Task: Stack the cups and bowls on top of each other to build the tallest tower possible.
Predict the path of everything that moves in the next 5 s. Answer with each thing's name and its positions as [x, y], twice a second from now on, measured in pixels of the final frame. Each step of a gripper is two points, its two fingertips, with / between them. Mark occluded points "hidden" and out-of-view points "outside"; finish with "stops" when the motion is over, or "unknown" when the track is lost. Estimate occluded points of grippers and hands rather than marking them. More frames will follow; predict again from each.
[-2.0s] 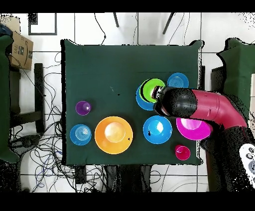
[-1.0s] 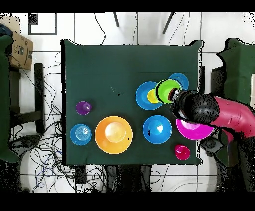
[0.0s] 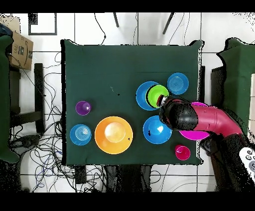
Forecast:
small green bowl: [159, 96] [157, 97] [155, 98] [148, 100] [149, 99] [151, 99] [150, 97] [145, 96] [143, 96] [147, 95] [151, 91]
gripper: [167, 98]/[167, 98] [166, 99]/[166, 99] [163, 100]/[163, 100] [155, 101]/[155, 101] [157, 101]/[157, 101] [159, 101]/[159, 101] [158, 99]/[158, 99] [153, 97]/[153, 97] [152, 97]/[152, 97] [155, 97]/[155, 97] [159, 92]/[159, 92]

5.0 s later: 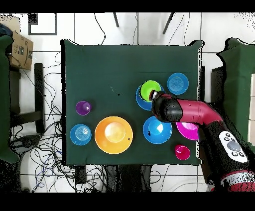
gripper: [159, 92]/[159, 92] [161, 89]/[161, 89] [160, 89]/[160, 89] [161, 90]/[161, 90] [162, 91]/[162, 91] [158, 90]/[166, 93] [159, 92]/[167, 94] stops

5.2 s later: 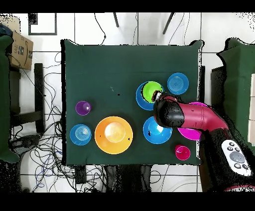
small green bowl: [153, 92] [153, 92] [153, 92] [155, 94] [159, 97] [159, 98] [156, 95] [154, 92] stops
gripper: [160, 91]/[168, 94] [160, 92]/[168, 94] [158, 95]/[165, 97] [156, 98]/[164, 101] [158, 101]/[165, 103] [158, 101]/[165, 104] [157, 95]/[165, 98] [160, 92]/[168, 95] [162, 88]/[170, 91] [154, 84]/[162, 87] [137, 84]/[146, 86]

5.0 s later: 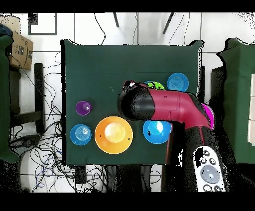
gripper: [138, 84]/[148, 86] [128, 81]/[137, 84] [117, 74]/[126, 77] [117, 71]/[127, 75] [122, 73]/[132, 77] [123, 73]/[132, 78] [122, 73]/[132, 78] [122, 75]/[132, 80] [122, 77]/[132, 81] [123, 76]/[132, 80] [136, 74]/[145, 79]

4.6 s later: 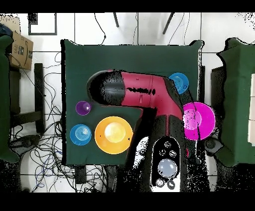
gripper: [126, 75]/[135, 79] [146, 75]/[155, 80] [157, 77]/[165, 83] [151, 79]/[159, 84] [143, 80]/[151, 85] [136, 84]/[144, 88] [136, 88]/[144, 92] [140, 93]/[148, 96] [142, 97]/[150, 100] [143, 102]/[151, 105] [142, 104]/[149, 107]

